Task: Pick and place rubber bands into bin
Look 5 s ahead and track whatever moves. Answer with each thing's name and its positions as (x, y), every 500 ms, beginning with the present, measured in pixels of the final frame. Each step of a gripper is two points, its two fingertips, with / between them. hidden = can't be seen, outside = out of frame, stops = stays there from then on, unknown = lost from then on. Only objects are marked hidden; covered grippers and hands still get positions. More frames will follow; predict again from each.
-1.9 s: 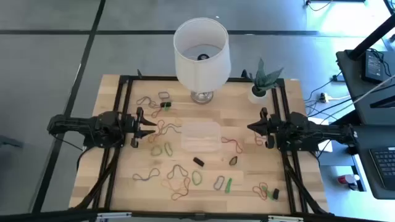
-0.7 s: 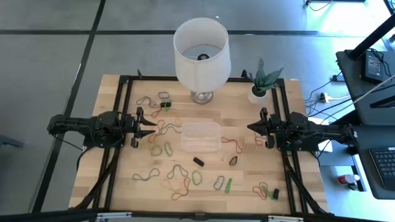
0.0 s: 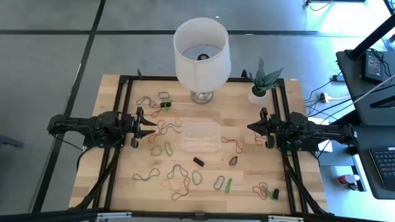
robot's right gripper: (248, 127)/(247, 126) (249, 126)/(249, 125) (251, 123)/(251, 123) (246, 104)/(246, 104) (257, 124)/(259, 122) (249, 139)/(253, 135) (247, 146)/(251, 142) (248, 147)/(251, 144) (254, 136)/(254, 136) (226, 121)/(226, 121) (199, 131)/(199, 131)

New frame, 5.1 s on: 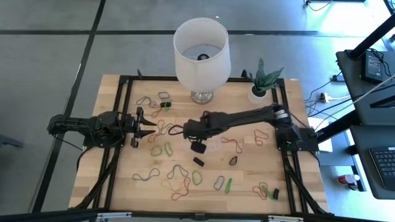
robot's left gripper: (157, 126)/(156, 131) (157, 126)/(156, 131) (157, 126)/(156, 131) (157, 126)/(156, 131) (157, 126)/(156, 131) (157, 123)/(157, 128) (159, 120)/(160, 121) (158, 105)/(158, 105) (157, 96)/(157, 96) (153, 91)/(156, 93) (143, 96)/(146, 98)
robot's right gripper: (199, 134)/(199, 134) (200, 140)/(200, 139) (196, 140)/(199, 136) (197, 148)/(202, 144) (213, 142)/(213, 142) (238, 143)/(238, 143) (250, 150)/(250, 150) (253, 147)/(253, 147) (248, 145)/(248, 145) (245, 136)/(245, 136) (244, 132)/(244, 132)

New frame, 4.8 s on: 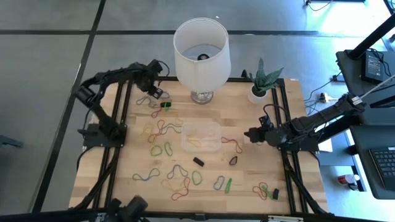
gray rubber band: (146, 102) (146, 102) (146, 102) hidden hidden hidden hidden hidden hidden (204, 139) (204, 139)
robot's left gripper: (146, 92)/(150, 94) (143, 98)/(145, 99) (143, 100)/(143, 100) (138, 96)/(138, 96) (163, 112)/(163, 112) (197, 129)/(197, 129) (205, 135)/(205, 135) (201, 137)/(203, 140) (202, 134)/(203, 136) (187, 136)/(187, 136) (164, 128)/(164, 128)
robot's right gripper: (244, 134)/(244, 134) (244, 130)/(244, 130) (244, 130)/(244, 130) (248, 140)/(248, 140) (248, 140)/(248, 140) (248, 141)/(248, 141) (248, 143)/(248, 143) (248, 143)/(248, 143) (248, 143)/(248, 142) (242, 140)/(242, 140) (238, 139)/(238, 138)

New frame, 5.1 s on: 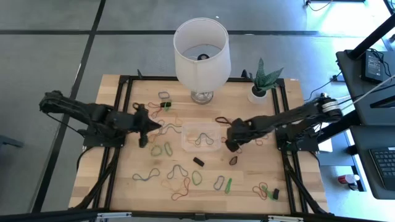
red rubber band: (233, 144) (233, 144) hidden hidden hidden hidden hidden hidden (199, 142) stops
robot's left gripper: (161, 126)/(161, 126) (155, 123)/(155, 123) (155, 123)/(155, 123) (155, 123)/(155, 123) (154, 123)/(154, 123) (154, 124)/(154, 124) (154, 124)/(154, 124) (154, 124)/(154, 124) (157, 126)/(157, 126) (156, 126)/(156, 126) (141, 117)/(145, 119)
robot's right gripper: (237, 141)/(238, 140) (232, 145)/(236, 142) (240, 145)/(241, 144) (241, 136)/(241, 136) (209, 124)/(209, 124) (202, 137)/(202, 137) (200, 140)/(203, 138) (200, 141)/(203, 137) (217, 136)/(219, 131) (239, 147)/(241, 145) (236, 151)/(237, 149)

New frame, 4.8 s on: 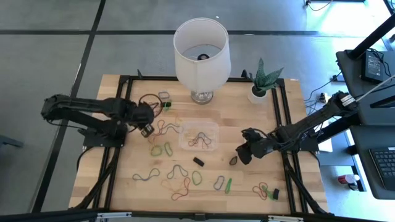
robot's left gripper: (144, 121)/(146, 123) (144, 115)/(146, 118) (147, 120)/(149, 122) (145, 122)/(147, 125) (144, 125)/(144, 125) (147, 126)/(147, 126) (162, 135)/(162, 135) (157, 136)/(157, 136) (146, 129)/(146, 129) (141, 123)/(141, 123) (145, 137)/(145, 137)
robot's right gripper: (236, 151)/(237, 149) (234, 151)/(235, 150) (233, 152)/(234, 150) (232, 152)/(233, 151) (232, 152)/(233, 151) (232, 152)/(233, 150) (233, 155)/(234, 153) (233, 155)/(234, 153) (231, 152)/(232, 151) (230, 147)/(231, 146) (229, 145)/(229, 143)

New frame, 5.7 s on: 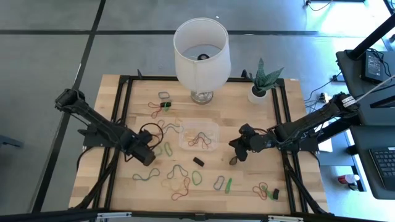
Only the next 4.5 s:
robot's left gripper: (143, 150)/(145, 152) (146, 139)/(150, 142) (148, 138)/(152, 139) (148, 140)/(151, 141) (151, 139)/(153, 140) (149, 140)/(152, 141) (151, 143)/(151, 143) (162, 137)/(162, 137) (182, 127)/(182, 127) (202, 136)/(202, 136)

